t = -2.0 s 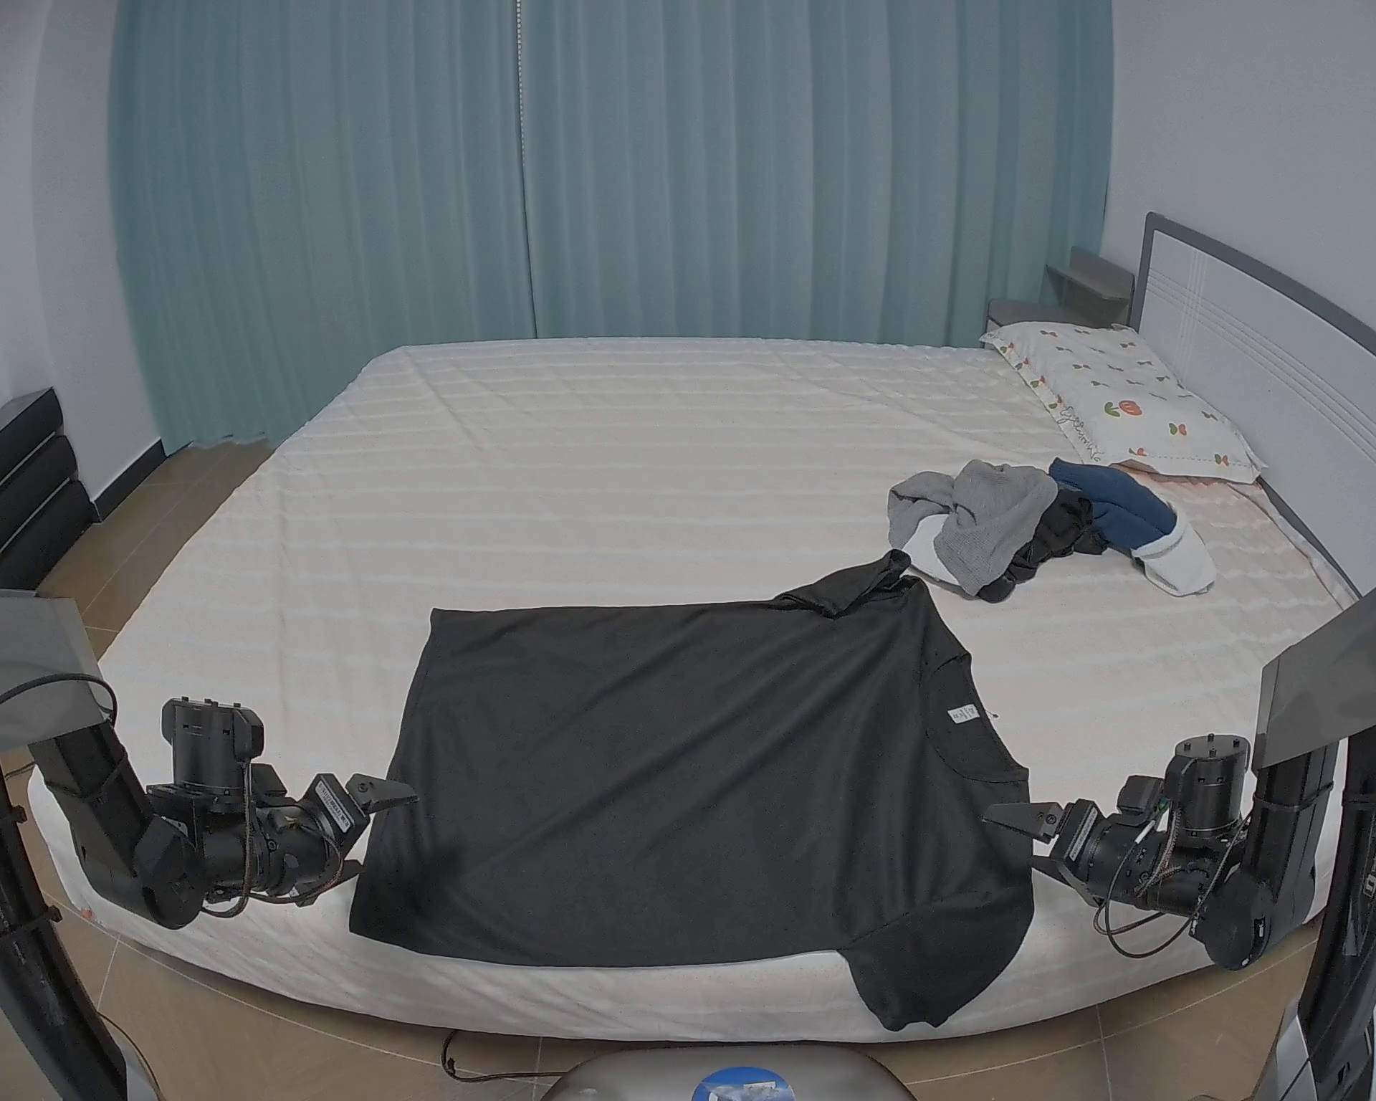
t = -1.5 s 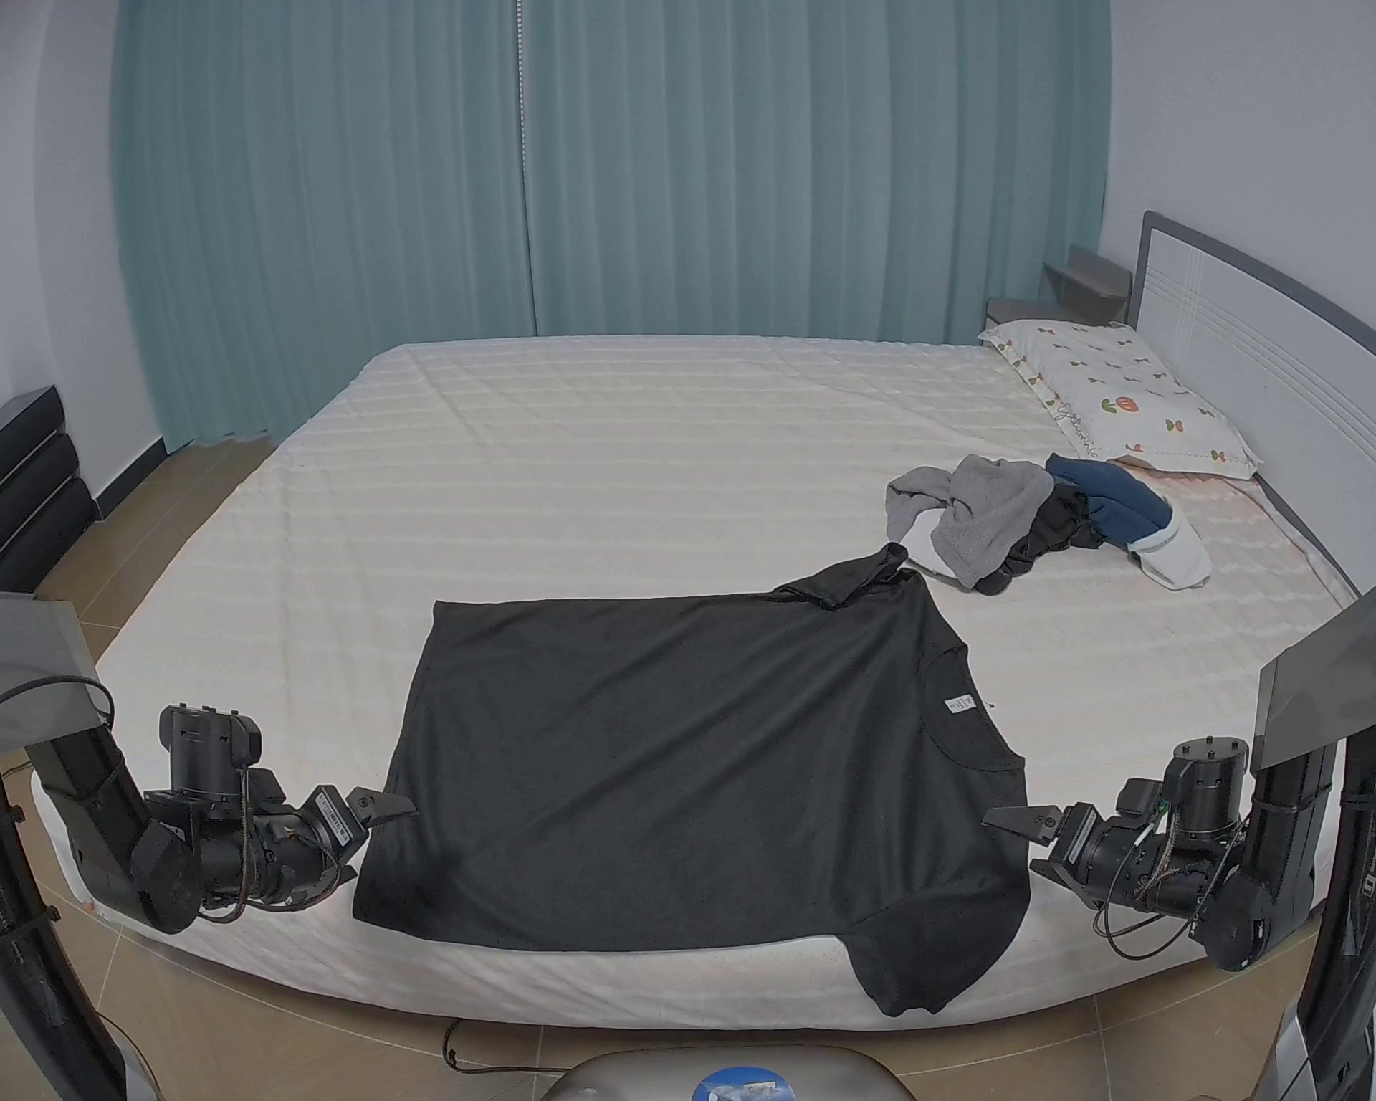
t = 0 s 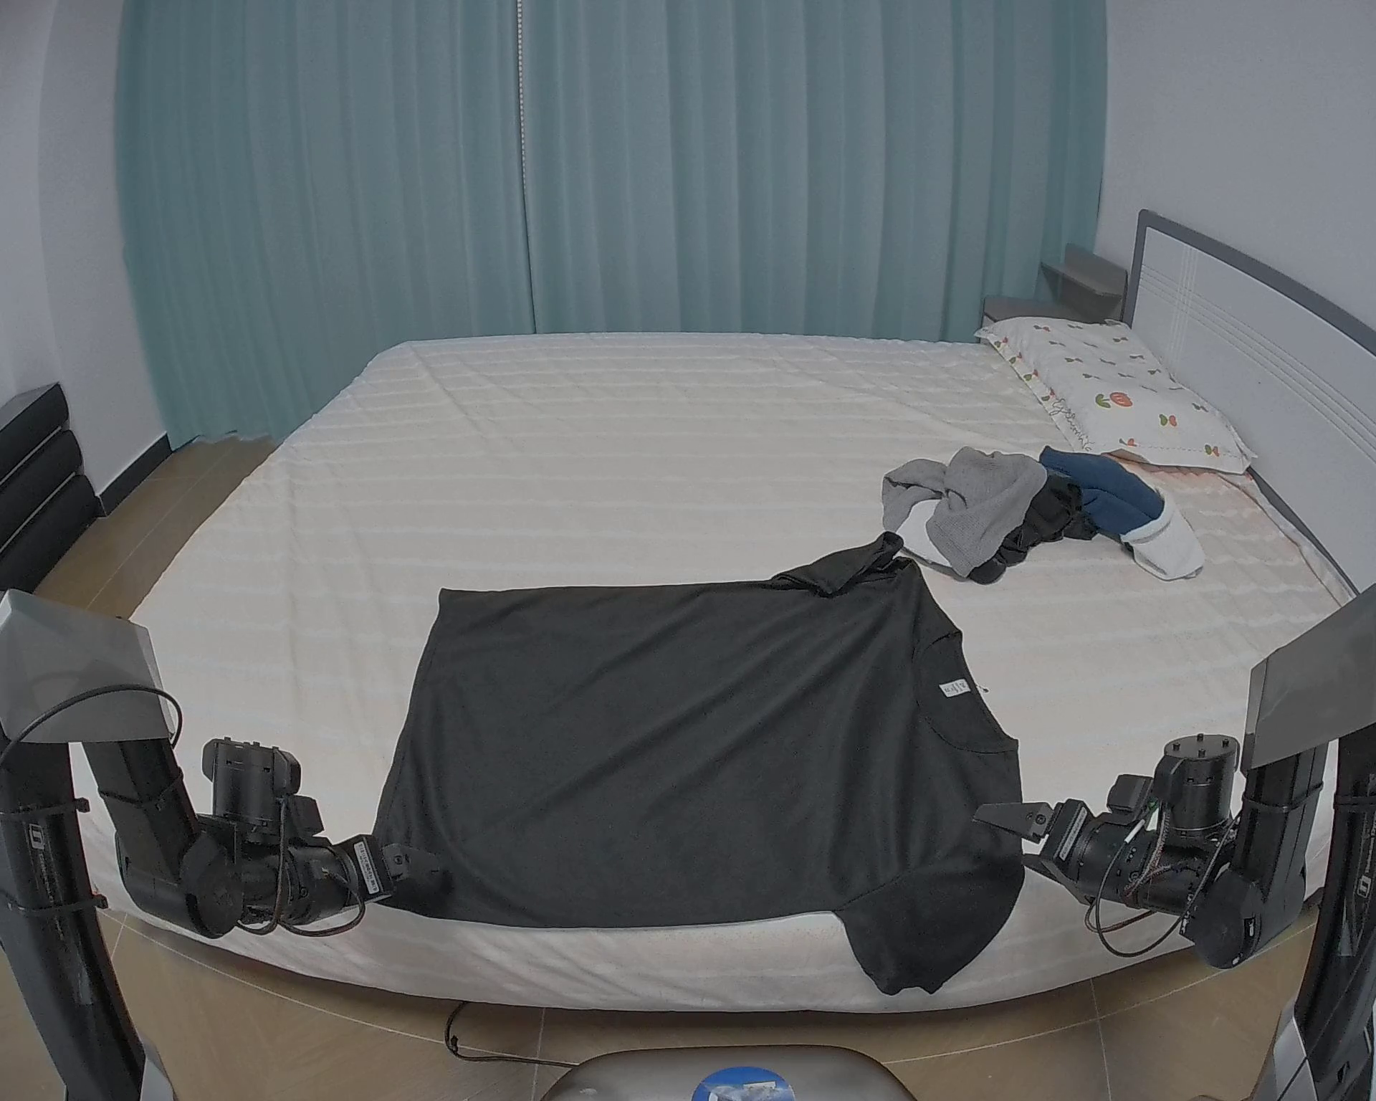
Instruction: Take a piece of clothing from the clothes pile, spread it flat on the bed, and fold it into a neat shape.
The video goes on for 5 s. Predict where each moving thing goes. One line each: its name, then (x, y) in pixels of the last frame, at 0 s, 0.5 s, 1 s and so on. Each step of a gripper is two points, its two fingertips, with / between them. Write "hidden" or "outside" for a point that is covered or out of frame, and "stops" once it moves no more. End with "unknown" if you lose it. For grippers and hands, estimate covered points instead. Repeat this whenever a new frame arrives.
robot's left gripper: (361, 890)/(434, 863) (362, 887)/(436, 860) (380, 879)/(384, 877) (381, 874)/(385, 872) (379, 870)/(383, 867) stops
robot's right gripper: (983, 803)/(1027, 849) (983, 801)/(1026, 847) (983, 802)/(1027, 847) (986, 794)/(1030, 839) (982, 796)/(1028, 837) (1003, 788)/(1006, 790) (997, 750)/(999, 753) (978, 727)/(1002, 752) (977, 772)/(1025, 804) (951, 838)/(1006, 856) (973, 848)/(980, 850)

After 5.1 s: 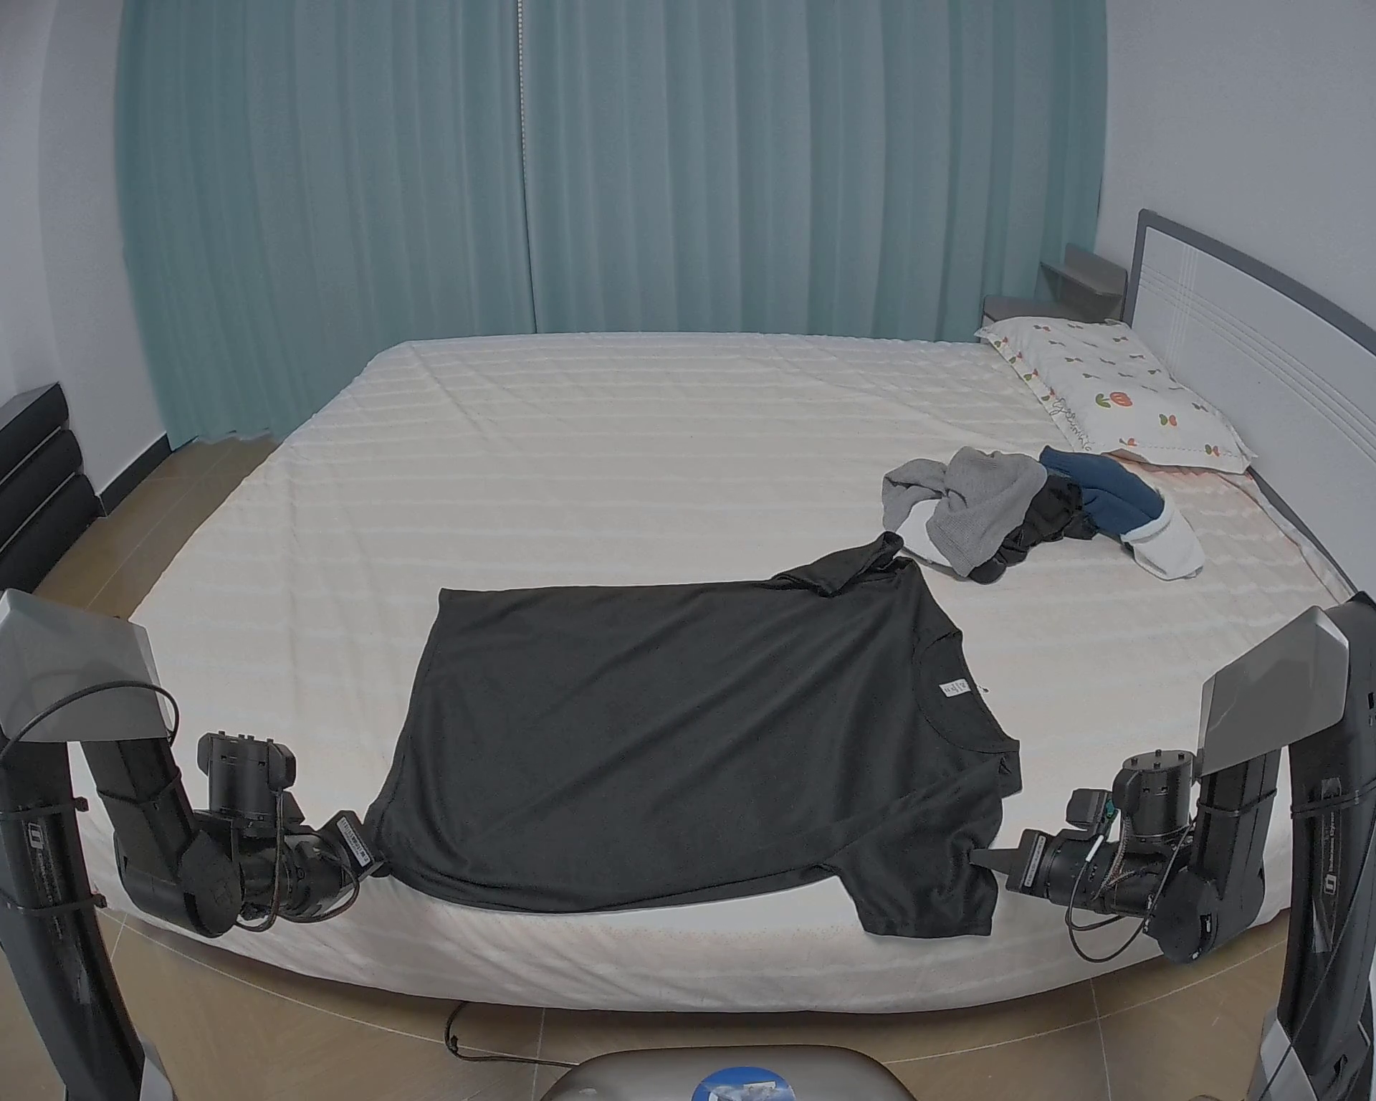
black T-shirt: (712, 742) (712, 742) (716, 746) (719, 757) (720, 768) (720, 791) (720, 782) (719, 751) (716, 746) stops
robot's left gripper: (379, 863)/(383, 860) (377, 857)/(381, 854) (371, 864)/(375, 861) (358, 896)/(363, 895) (353, 905)/(357, 904) (347, 952)/(351, 951) (340, 911)/(345, 910) (344, 812)/(348, 809) (348, 797)/(352, 794) (356, 763)/(360, 760) (365, 761)/(368, 758)
robot's right gripper: (977, 846)/(979, 847) (984, 839)/(987, 840) (1027, 860)/(1030, 861) (1051, 893)/(1054, 894) (1070, 912)/(1073, 912) (1083, 939)/(1087, 939) (1100, 897)/(1103, 897) (1101, 799)/(1104, 800) (1092, 786)/(1096, 787) (1069, 751)/(1072, 752) (1055, 737)/(1058, 738)

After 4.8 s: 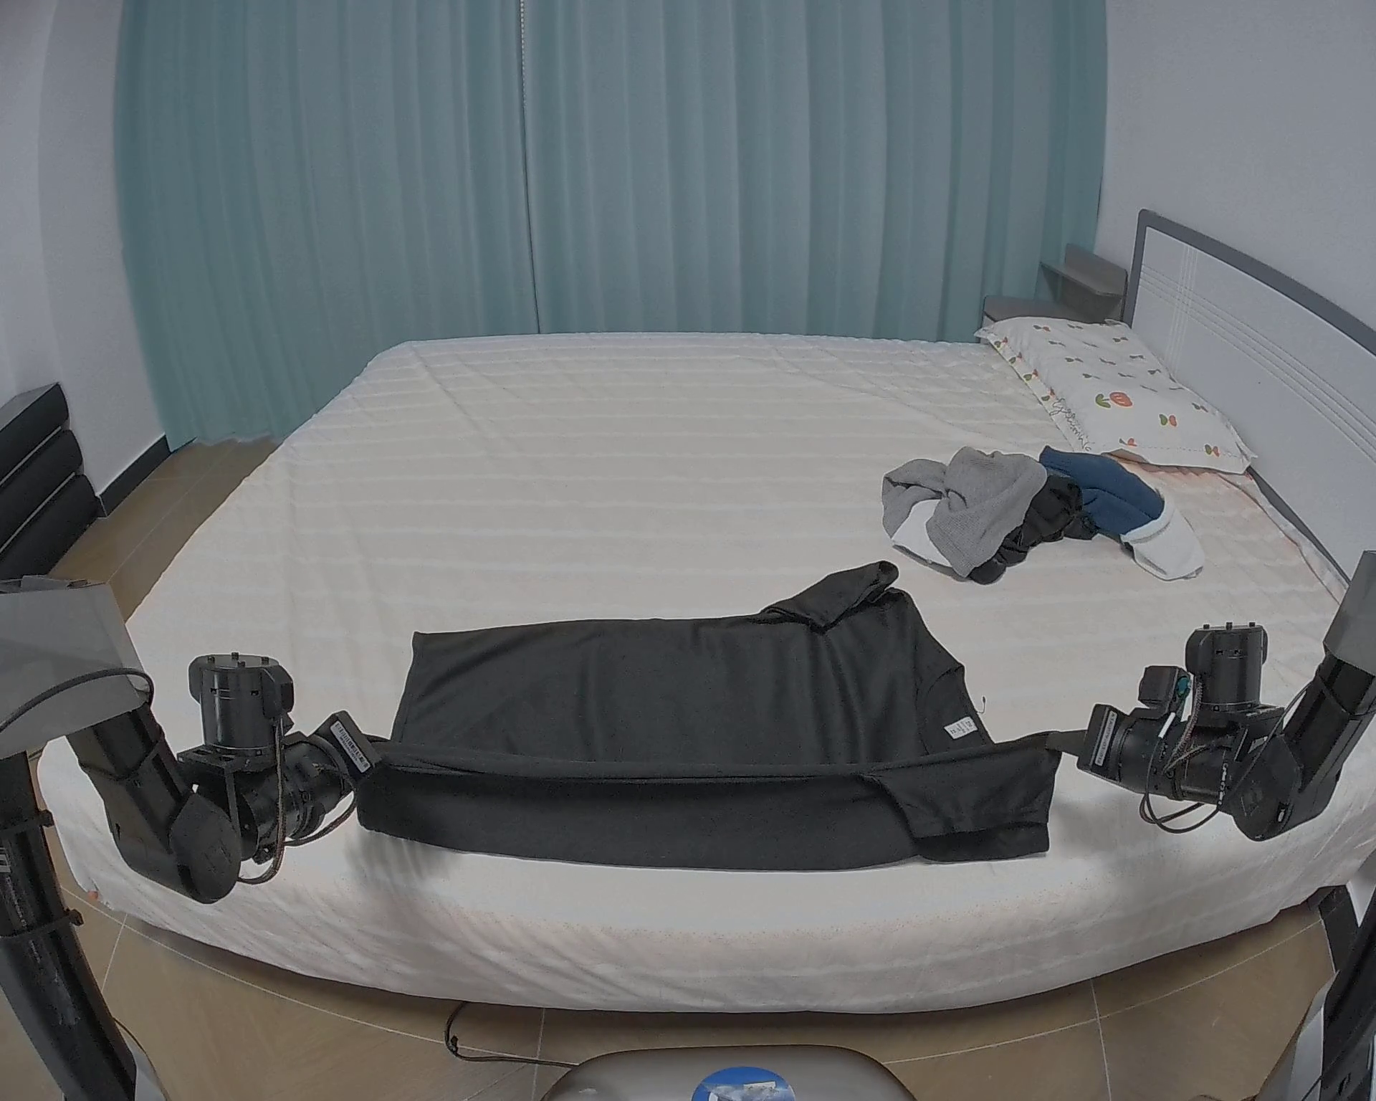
black T-shirt: (714, 740) (714, 740) (712, 740) (711, 738) (709, 735) (709, 735) (693, 752) (676, 768) (664, 781) stops
robot's left gripper: (363, 753)/(366, 750) (370, 757)/(374, 754) (388, 756)/(391, 753) (391, 749)/(395, 746) (378, 768)/(416, 730) (351, 772)/(394, 700) (346, 797)/(388, 724) (345, 807)/(388, 733) (349, 809)/(398, 735) (359, 829)/(417, 761) (376, 813)/(433, 748)
robot's right gripper: (1055, 731)/(1059, 732) (1053, 733)/(1056, 735) (1029, 732)/(1032, 733) (1019, 725)/(1022, 727) (990, 722)/(1038, 756) (1001, 695)/(1039, 752) (999, 703)/(1035, 760) (1000, 702)/(1036, 759) (997, 708)/(1034, 764) stops

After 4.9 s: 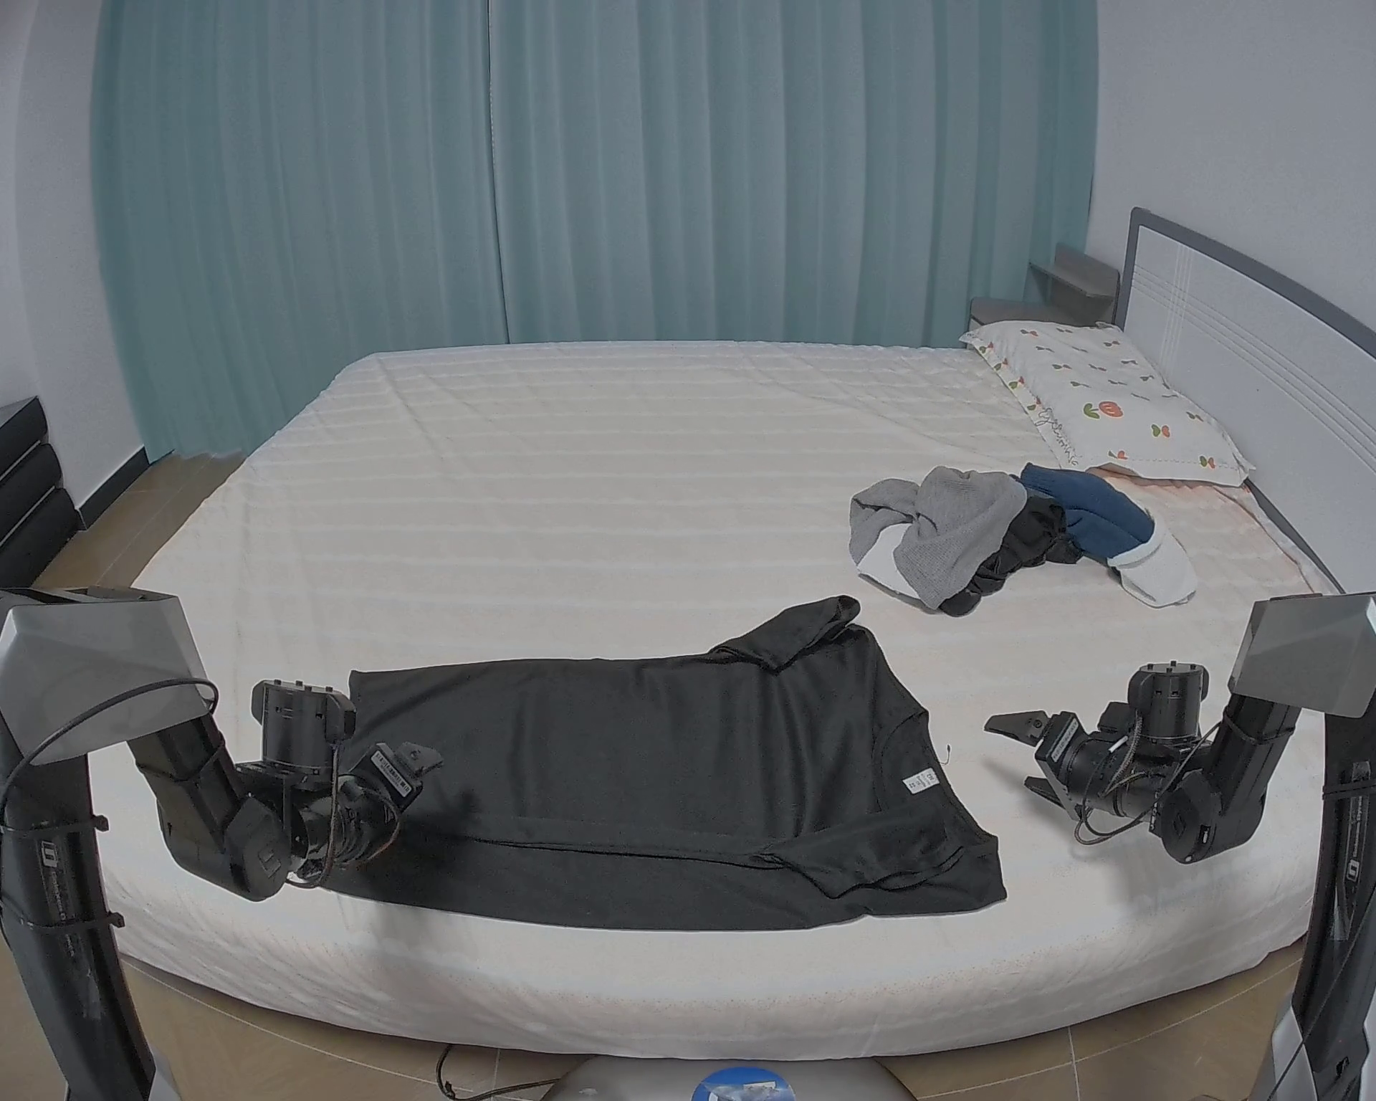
robot's left gripper: (376, 826)/(434, 761) (354, 777)/(397, 705) (326, 763)/(360, 684) (341, 794)/(386, 719) (369, 800)/(420, 733) (350, 768)/(393, 697) (333, 790)/(378, 720) (319, 774)/(366, 706) (340, 774)/(373, 731) (342, 770)/(345, 766) (329, 771)/(332, 768)

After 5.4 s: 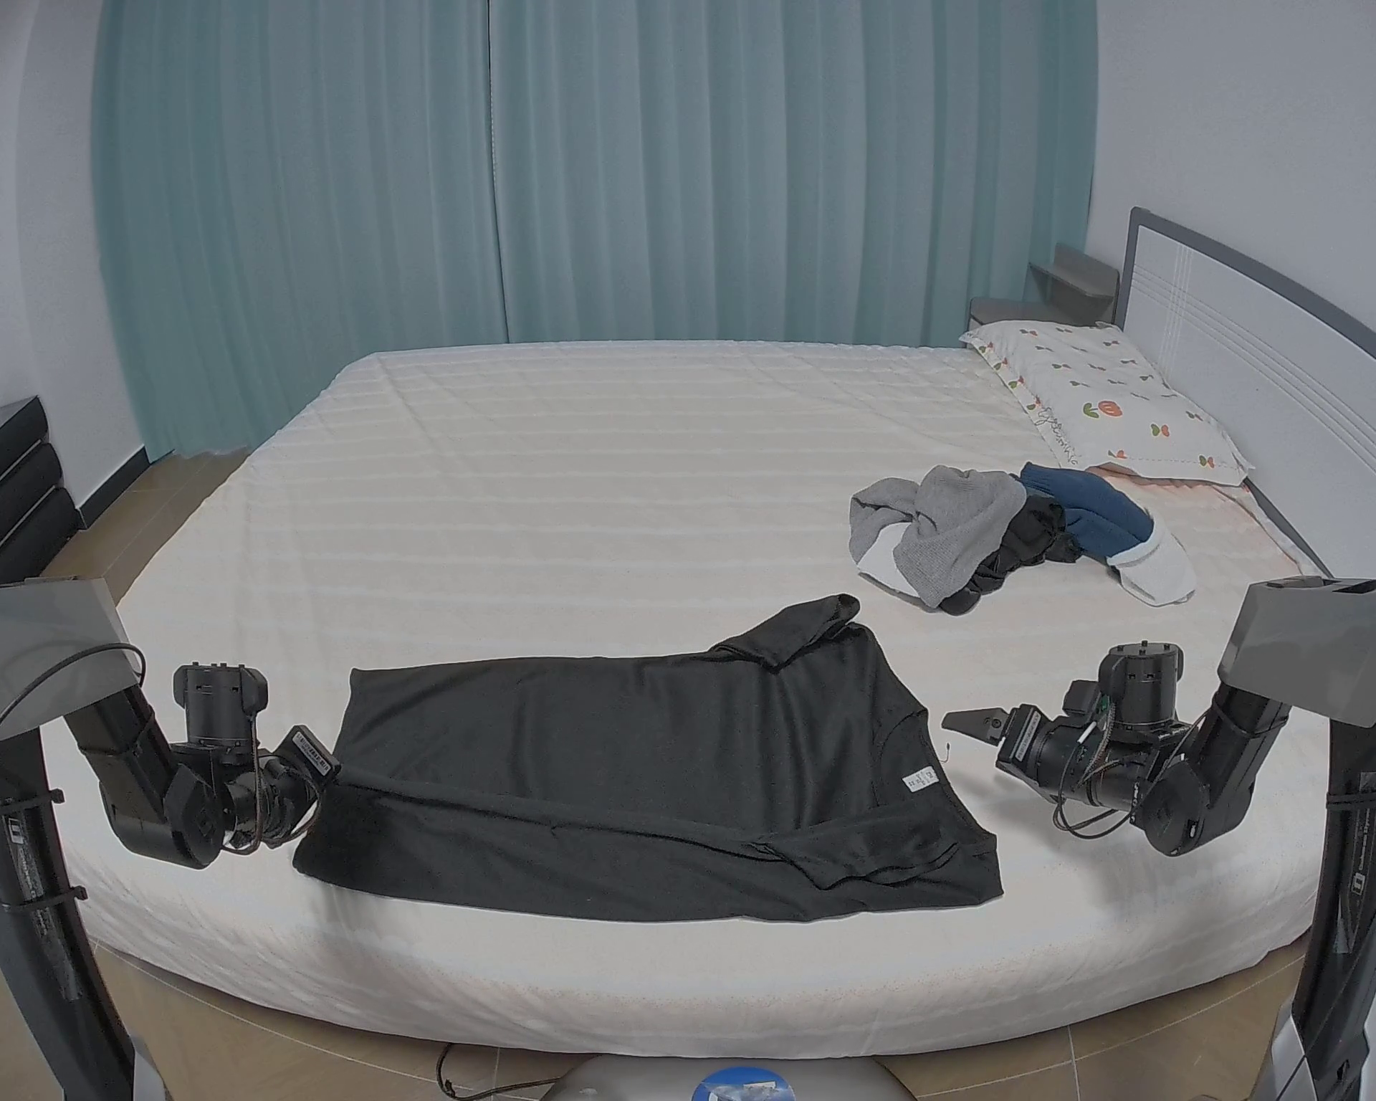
robot's left gripper: (325, 779)/(327, 776) (324, 786)/(327, 783) (324, 787)/(327, 784) (322, 787)/(325, 783) (320, 785)/(323, 781) (311, 776)/(314, 773) (312, 778)/(315, 774) (322, 786)/(324, 783) (318, 794)/(333, 774) (290, 804)/(331, 733) (293, 806)/(330, 732)
robot's right gripper: (951, 709)/(1002, 751) (896, 736)/(948, 771) (877, 775)/(932, 804) (895, 791)/(922, 805) (922, 776)/(926, 778) (943, 727)/(945, 729) (949, 721)/(951, 723) (941, 715)/(944, 718) (927, 725)/(935, 732) (902, 704)/(947, 763) (853, 736)/(904, 798)

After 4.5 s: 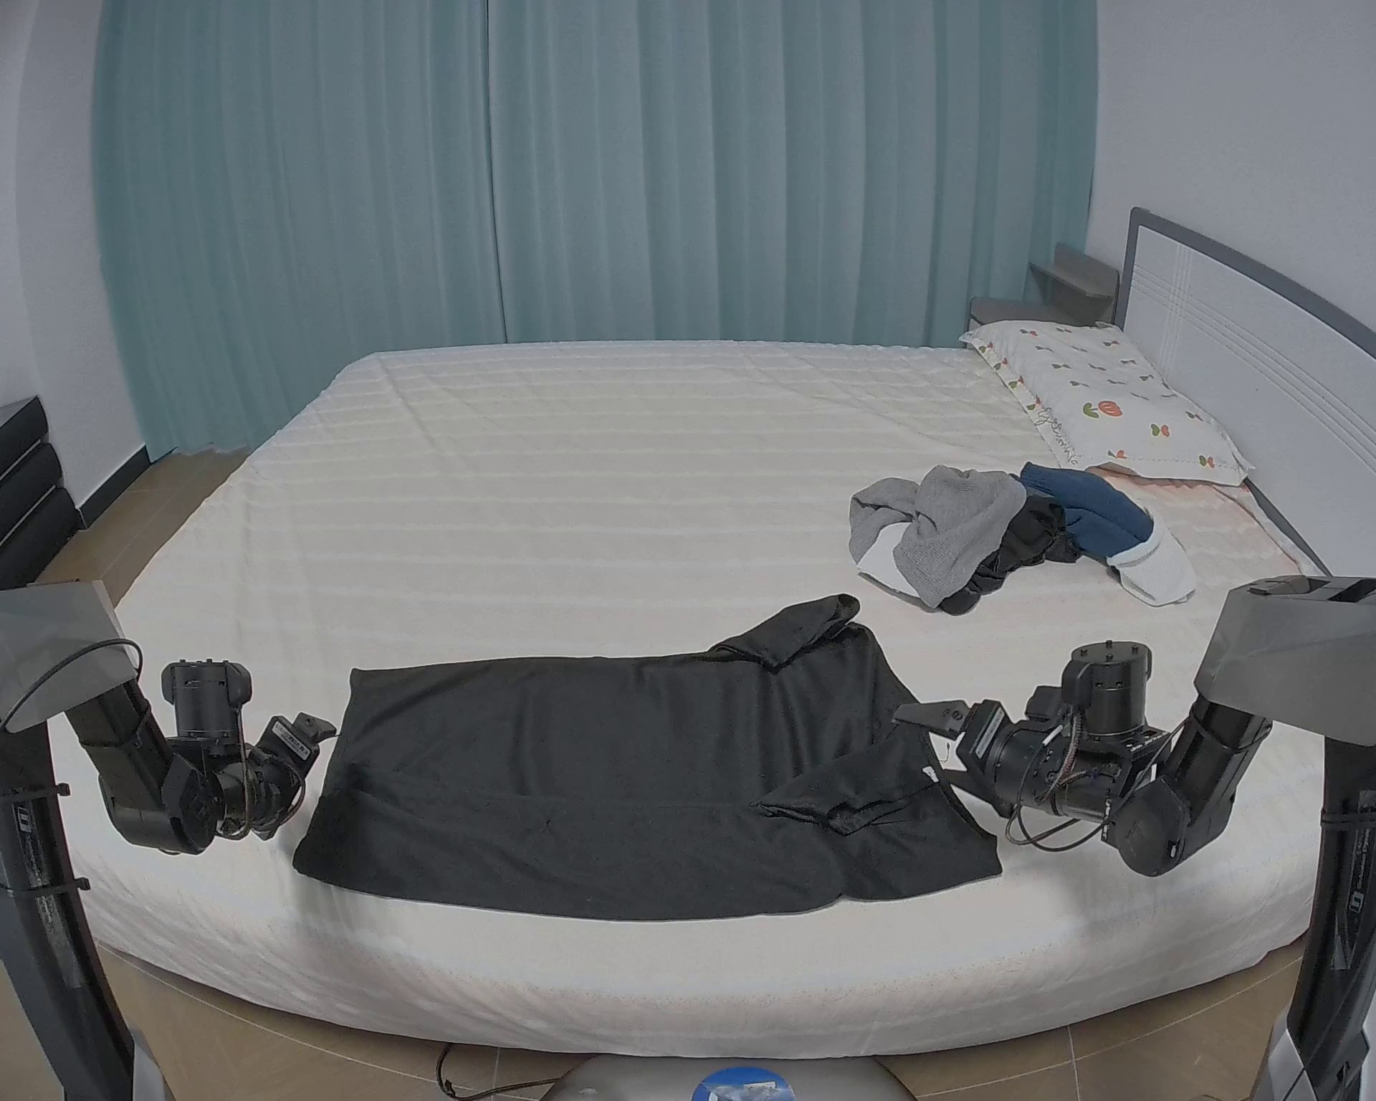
robot's right gripper: (902, 704)/(947, 763) (853, 736)/(904, 798) (851, 745)/(906, 805) (874, 769)/(877, 772) (886, 761)/(889, 764) (890, 751)/(900, 762) (843, 733)/(900, 795) (844, 732)/(902, 795) (835, 750)/(895, 812) (850, 756)/(881, 786) (870, 766)/(873, 770)

